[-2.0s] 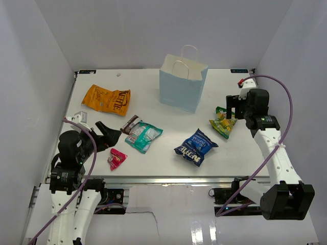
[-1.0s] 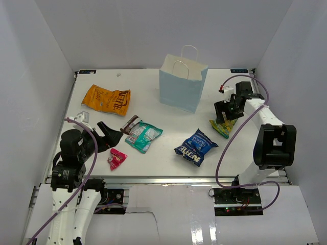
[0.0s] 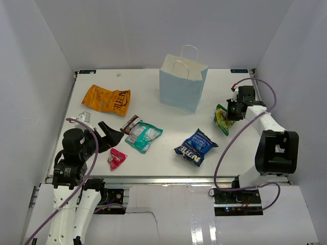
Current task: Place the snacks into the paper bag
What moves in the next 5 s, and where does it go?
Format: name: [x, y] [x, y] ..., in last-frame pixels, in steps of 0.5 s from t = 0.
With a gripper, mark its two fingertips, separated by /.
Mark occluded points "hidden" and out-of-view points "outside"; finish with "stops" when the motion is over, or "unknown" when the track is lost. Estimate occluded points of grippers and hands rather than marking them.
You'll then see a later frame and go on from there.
green and yellow snack bag: [225, 119] [224, 128] [224, 128] [224, 128] [225, 127] [217, 118] [199, 63] [188, 58] hidden hidden hidden
robot's left gripper: [109, 138]/[123, 133] [110, 137]/[123, 132] [110, 138]/[123, 132] [111, 139]/[123, 133] [111, 140]/[123, 134] [111, 140]/[124, 134] [112, 140]/[124, 135] [112, 140]/[124, 135] [118, 141]/[129, 133] [117, 142]/[128, 133] [121, 121]/[134, 122]
robot's right gripper: [226, 119]/[226, 119] [225, 76]/[225, 76] [212, 116]/[225, 110] [216, 130]/[229, 124] [221, 126]/[224, 125] [215, 114]/[216, 113] [200, 49]/[200, 49] [185, 56]/[186, 55] [185, 65]/[193, 58] [210, 76]/[220, 66] [212, 121]/[220, 111]

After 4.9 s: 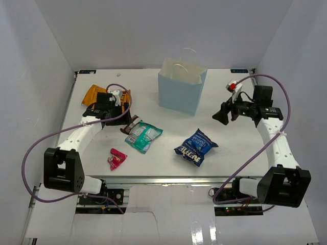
brown snack bar: [131, 125] [131, 125] [131, 126] [132, 124] [146, 125] [156, 126] [160, 128] [161, 130] [162, 127] [169, 107] [181, 79]
robot's left gripper: [119, 122]/[132, 121] [123, 119]/[133, 122] [129, 123]/[135, 125] [132, 124]/[132, 124] [145, 121]/[145, 121] [159, 125]/[159, 125] [160, 128]/[161, 128] [161, 129]/[161, 129] [157, 128]/[161, 128] [138, 134]/[147, 135] [128, 140]/[138, 139]
robot's right gripper: [212, 116]/[221, 107] [212, 122]/[220, 113] [212, 124]/[219, 114] [209, 127]/[214, 118] [185, 134]/[188, 127] [161, 128]/[169, 125] [157, 121]/[163, 119] [158, 121]/[160, 121] [160, 120]/[160, 120] [167, 102]/[167, 102] [187, 60]/[187, 59]

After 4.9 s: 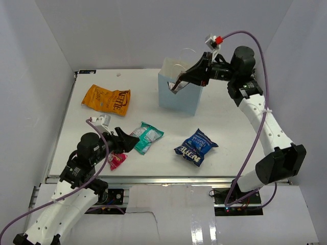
brown snack bar: [178, 84] [187, 67] [194, 54] hidden hidden hidden hidden hidden hidden hidden hidden
small red snack packet: [117, 159] [117, 159] [117, 159] [117, 159] [117, 159] [118, 156] [137, 142] [153, 136] [157, 137] [159, 138] [162, 137]
robot's left gripper: [129, 139]/[139, 138] [128, 142]/[139, 141] [128, 140]/[140, 139] [119, 149]/[130, 140] [108, 166]/[117, 154] [112, 156]/[116, 152] [134, 139]/[137, 136] [153, 137]/[156, 134] [158, 143]/[161, 140] [160, 142]/[163, 139] [160, 139]/[165, 135]
robot's right gripper: [179, 76]/[179, 76] [198, 40]/[198, 39] [191, 56]/[192, 55] [196, 70]/[205, 62] [211, 100]/[220, 93] [209, 107]/[217, 99] [190, 148]/[185, 131] [166, 158]/[155, 145] [162, 150]/[151, 140] [160, 147]/[153, 141] [160, 142]/[157, 139]

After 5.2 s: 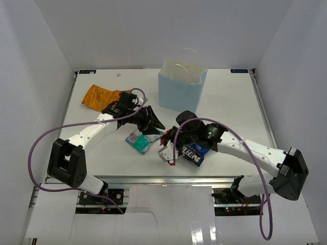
small red snack packet: [166, 137] [174, 134] [196, 70] [191, 73] hidden hidden hidden hidden hidden hidden hidden
teal snack pouch: [144, 138] [144, 138] [144, 138] [144, 138] [144, 138] [144, 138] [143, 139] [148, 145] [160, 152] [163, 149] [168, 143]
robot's left gripper: [159, 133]/[164, 128] [141, 120]/[150, 116] [122, 129]/[136, 126] [125, 131]/[138, 128] [130, 132]/[143, 131] [142, 127]/[155, 130] [146, 130]/[150, 131] [153, 136]/[156, 137] [165, 141]/[167, 141] [167, 140]/[169, 140] [143, 116]/[153, 114]
robot's right gripper: [163, 141]/[161, 139] [172, 136]/[171, 132] [194, 66]/[195, 63] [189, 58]/[190, 56] [193, 67]/[199, 59] [202, 105]/[208, 96] [202, 108]/[208, 99] [196, 141]/[190, 122] [173, 157]/[160, 143] [164, 151]/[161, 148] [167, 147]/[166, 145]

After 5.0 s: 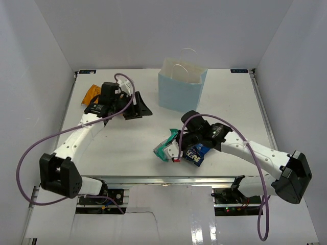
teal snack pouch: [168, 145] [188, 59] [188, 53] [184, 79] hidden hidden hidden hidden hidden hidden hidden
blue Kettle chip bag: [196, 148] [196, 148] [196, 148] [196, 148] [196, 148] [196, 148] [196, 146] [189, 114] [185, 47] [179, 69] [177, 78]
robot's left gripper: [143, 116]/[153, 114] [125, 118]/[139, 114] [122, 120]/[136, 116] [121, 122]/[135, 117] [121, 124]/[135, 119] [123, 130]/[136, 125] [123, 131]/[135, 125] [122, 131]/[135, 125] [122, 131]/[134, 125] [121, 133]/[133, 127] [120, 122]/[131, 112]
robot's right gripper: [167, 147]/[166, 145] [189, 56]/[191, 54] [188, 49]/[189, 48] [185, 63]/[193, 56] [205, 121]/[207, 103] [204, 155]/[197, 139] [198, 152]/[196, 148] [188, 118]/[188, 118] [186, 48]/[186, 47] [180, 64]/[182, 60] [197, 64]/[207, 52]

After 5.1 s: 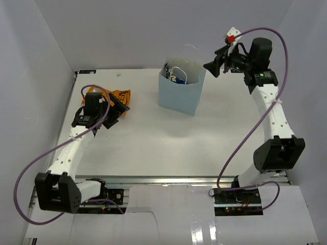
orange Kettle chip bag: [107, 100] [107, 100] [109, 98] [118, 111] [128, 133] [129, 136] [128, 137] [131, 120] [148, 70] [183, 41] [187, 48]
robot's left gripper: [118, 120]/[128, 108] [107, 116]/[111, 102] [112, 107]/[113, 103] [119, 112]/[120, 111] [128, 134]/[128, 134] [129, 133]/[129, 133] [129, 133]/[129, 131] [109, 105]/[116, 100] [82, 113]/[96, 107] [96, 122]/[108, 114] [101, 125]/[112, 117]
robot's right gripper: [203, 66]/[213, 53] [203, 113]/[211, 102] [202, 117]/[206, 104] [186, 135]/[181, 116] [155, 155]/[151, 137] [140, 151]/[141, 133] [136, 140]/[137, 138] [148, 123]/[148, 121] [169, 75]/[169, 72] [199, 50]/[200, 48] [204, 58]/[206, 57]

